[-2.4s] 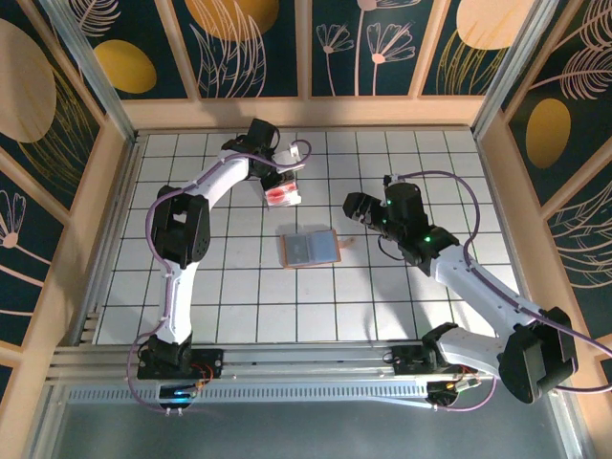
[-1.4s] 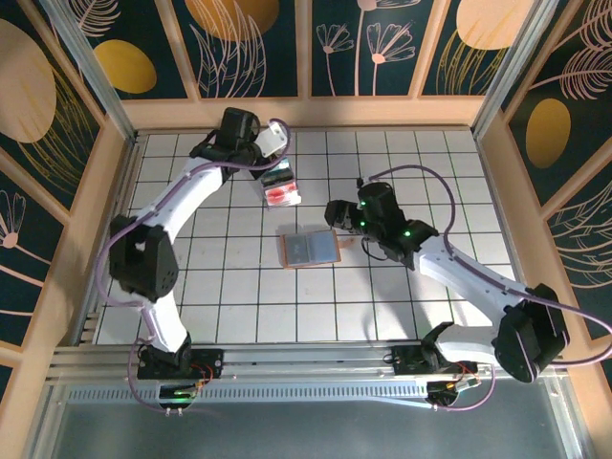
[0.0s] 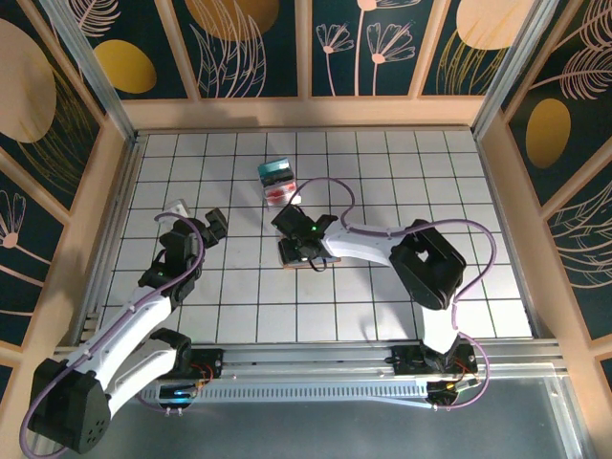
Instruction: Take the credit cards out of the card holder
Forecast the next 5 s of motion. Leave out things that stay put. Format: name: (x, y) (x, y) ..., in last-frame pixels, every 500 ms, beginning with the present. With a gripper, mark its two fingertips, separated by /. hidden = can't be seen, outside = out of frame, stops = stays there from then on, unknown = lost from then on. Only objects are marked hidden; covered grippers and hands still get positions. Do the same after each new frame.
robot's left gripper: (181, 228)/(212, 211) (184, 228)/(214, 211) (185, 229)/(215, 212) (186, 229)/(215, 212) (185, 228)/(214, 211) (184, 227)/(214, 210) (184, 227)/(214, 210) (183, 223)/(214, 207) (200, 218)/(233, 207) (227, 230)/(262, 224) (244, 239)/(278, 236)
robot's right gripper: (287, 253)/(305, 246) (284, 252)/(304, 245) (285, 255)/(305, 248) (287, 256)/(301, 251) (284, 262)/(298, 257) (288, 261)/(303, 256) (297, 256)/(308, 252) (307, 248)/(318, 245) (326, 249)/(336, 247) (330, 251)/(338, 249) (326, 236)/(336, 235)

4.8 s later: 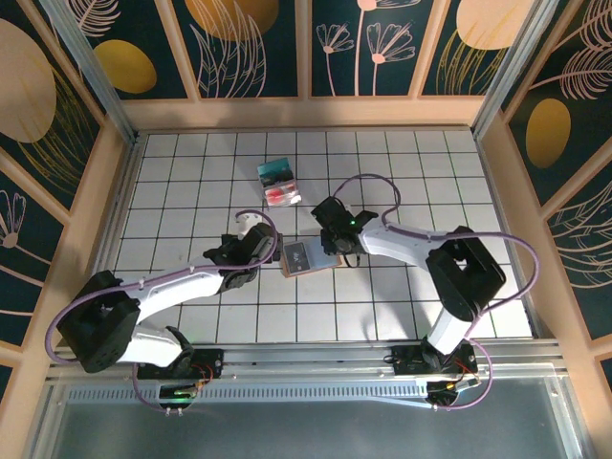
black credit card: (296, 257) (296, 257) (296, 257) (296, 257) (296, 257) (295, 256) (295, 256) (295, 255) (297, 254) (304, 250) (310, 243)
robot's left gripper: (239, 237)/(273, 235) (247, 249)/(280, 247) (249, 256)/(281, 253) (249, 256)/(281, 253) (249, 256)/(281, 253) (249, 256)/(281, 253) (249, 256)/(281, 253) (248, 257)/(281, 253) (249, 256)/(281, 253) (248, 256)/(280, 253) (245, 250)/(278, 245)
robot's right gripper: (331, 243)/(340, 241) (315, 236)/(323, 236) (304, 248)/(310, 248) (302, 255)/(308, 255) (301, 255)/(305, 255) (299, 252)/(303, 253) (297, 253)/(301, 254) (299, 250)/(302, 251) (304, 250)/(304, 250) (310, 248)/(310, 248) (316, 241)/(316, 241)

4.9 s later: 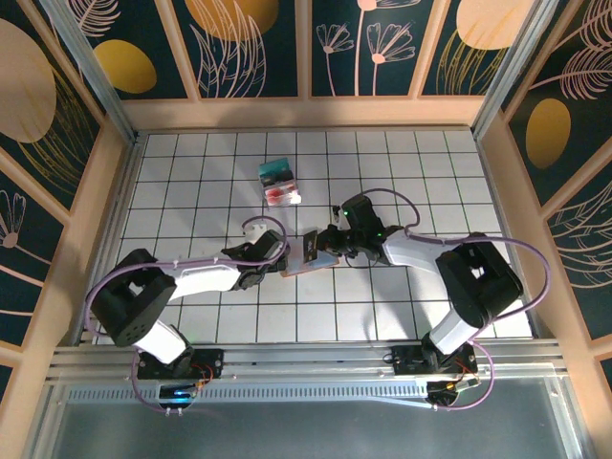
black credit card: (310, 246) (312, 233) (315, 220) (314, 212) (307, 208) (302, 210) (302, 210) (301, 206) (296, 190) (285, 173) (279, 167)
robot's left gripper: (246, 254)/(278, 250) (246, 235)/(278, 227) (255, 219)/(281, 211) (274, 216)/(294, 212) (288, 217)/(303, 216) (298, 216)/(306, 215) (301, 209)/(302, 209) (297, 204)/(297, 204) (290, 194)/(290, 194) (279, 178)/(279, 178) (274, 165)/(274, 165)
robot's right gripper: (315, 244)/(315, 244) (321, 232)/(321, 233) (324, 218)/(325, 218) (320, 212)/(320, 212) (315, 209)/(315, 209) (311, 211)/(311, 211) (311, 210)/(311, 210) (312, 211)/(319, 209) (323, 204)/(341, 198) (335, 198)/(356, 194) (346, 196)/(369, 195)

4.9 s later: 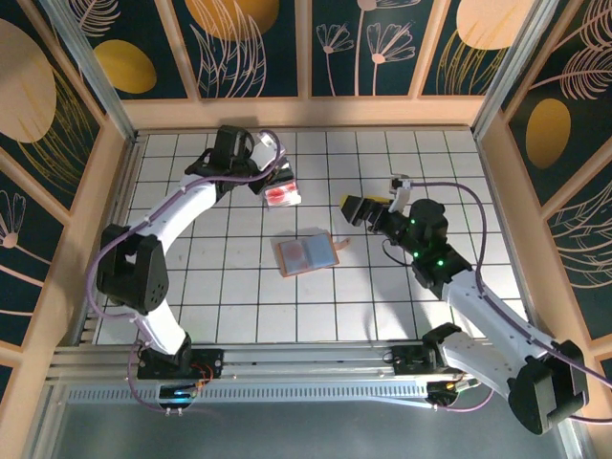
robot's left gripper: (274, 168)/(274, 168) (278, 161)/(278, 161) (275, 165)/(275, 165) (273, 162)/(273, 162) (273, 168)/(273, 168) (275, 176)/(275, 176) (273, 181)/(274, 185) (268, 168)/(270, 173) (256, 153)/(260, 158) (251, 147)/(264, 161) (254, 154)/(270, 171)
robot's right gripper: (343, 198)/(366, 196) (362, 189)/(388, 191) (373, 189)/(401, 196) (376, 190)/(405, 198) (377, 190)/(406, 198) (378, 190)/(407, 198) (378, 190)/(407, 198) (374, 193)/(402, 201) (368, 199)/(398, 206) stops

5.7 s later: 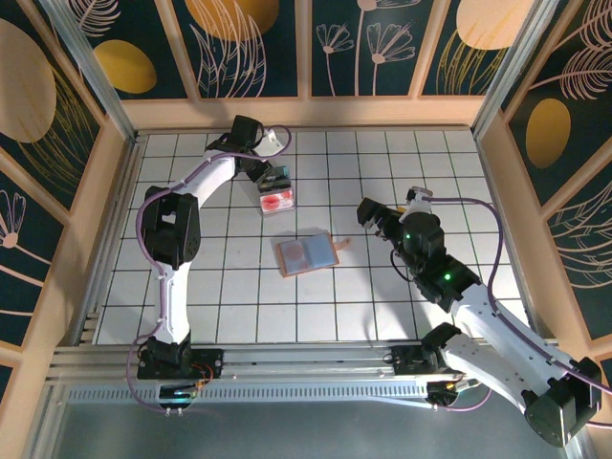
black credit card: (273, 176) (273, 176) (273, 176) (272, 174) (272, 173) (271, 171) (270, 169) (269, 168) stops
robot's left gripper: (258, 159)/(267, 168) (253, 160)/(265, 172) (249, 167)/(259, 175) (255, 168)/(261, 172) (258, 169)/(258, 169) (259, 170)/(259, 170) (259, 171)/(259, 171) (259, 172)/(259, 172) (258, 171)/(258, 171) (256, 169)/(256, 169) (255, 166)/(256, 167)

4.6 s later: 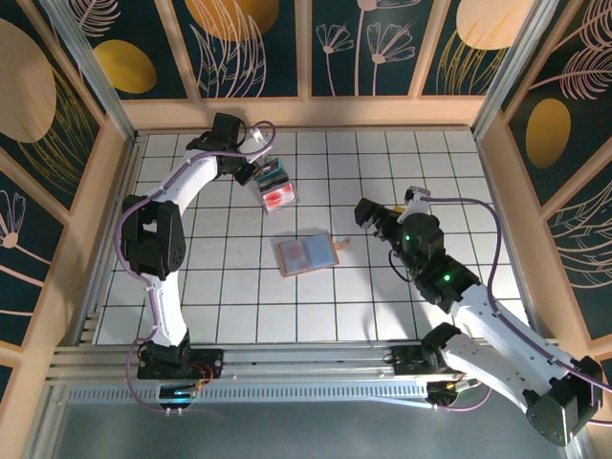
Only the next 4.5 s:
robot's left gripper: (255, 168)/(256, 169) (256, 167)/(256, 167) (258, 166)/(258, 166) (261, 163)/(261, 163) (261, 166)/(261, 166) (259, 164)/(261, 166) (255, 160)/(262, 166) (247, 157)/(263, 171) (251, 159)/(262, 169) (255, 163)/(257, 165)

